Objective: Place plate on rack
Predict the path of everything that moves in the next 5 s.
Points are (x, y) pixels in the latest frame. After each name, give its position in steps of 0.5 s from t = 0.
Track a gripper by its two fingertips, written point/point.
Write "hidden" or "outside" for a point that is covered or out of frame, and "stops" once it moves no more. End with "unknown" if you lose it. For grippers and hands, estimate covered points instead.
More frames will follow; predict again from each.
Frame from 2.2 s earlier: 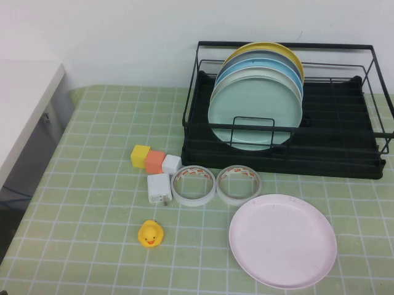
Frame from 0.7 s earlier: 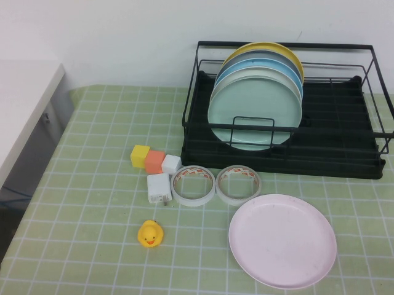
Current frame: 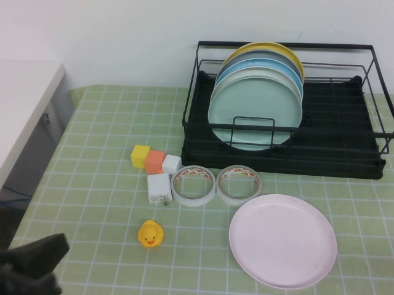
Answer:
pink plate: (283, 241) (283, 241) (283, 241) (284, 242) (284, 243) (297, 230) (299, 220) (288, 222) (279, 217) (276, 208) (270, 187)
robot's left gripper: (64, 240)/(65, 240) (144, 227)/(144, 227) (209, 219)/(217, 222) (227, 227)/(246, 232) (236, 236)/(239, 237) (246, 235)/(246, 235) (253, 199)/(253, 199) (221, 211)/(221, 211) (218, 201)/(218, 202) (215, 194)/(216, 194) (210, 184)/(218, 186)
robot's right gripper: outside outside outside outside outside outside outside outside (353, 183)/(370, 178) (316, 215)/(326, 209) (302, 202)/(306, 199)

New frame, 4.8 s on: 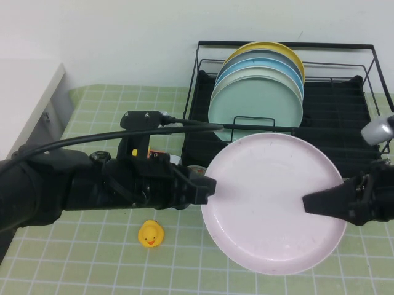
pink plate: (274, 203) (265, 162) (256, 120) (247, 79) (250, 96) (259, 112) (254, 123) stops
robot's left gripper: (214, 187)/(215, 187) (180, 164)/(209, 170) (137, 162)/(139, 162) (117, 234)/(117, 234) (117, 237)/(117, 237) (117, 239)/(117, 239) (120, 244)/(120, 244) (48, 289)/(48, 289) outside stops
robot's right gripper: (303, 205)/(306, 202) (310, 154)/(314, 149) (296, 55)/(300, 49) (271, 73)/(274, 67) (275, 97)/(278, 91) (280, 98)/(284, 90) (290, 70)/(304, 54) (353, 39)/(353, 38) (381, 78)/(381, 77) outside (392, 164)/(392, 164)

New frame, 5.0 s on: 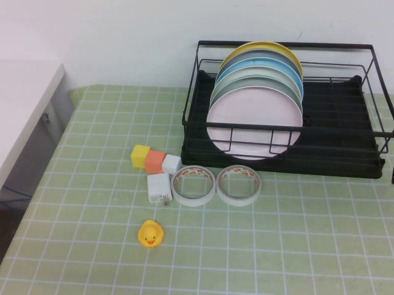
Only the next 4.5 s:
robot's right gripper: (392, 164)/(392, 164) outside outside outside outside stops

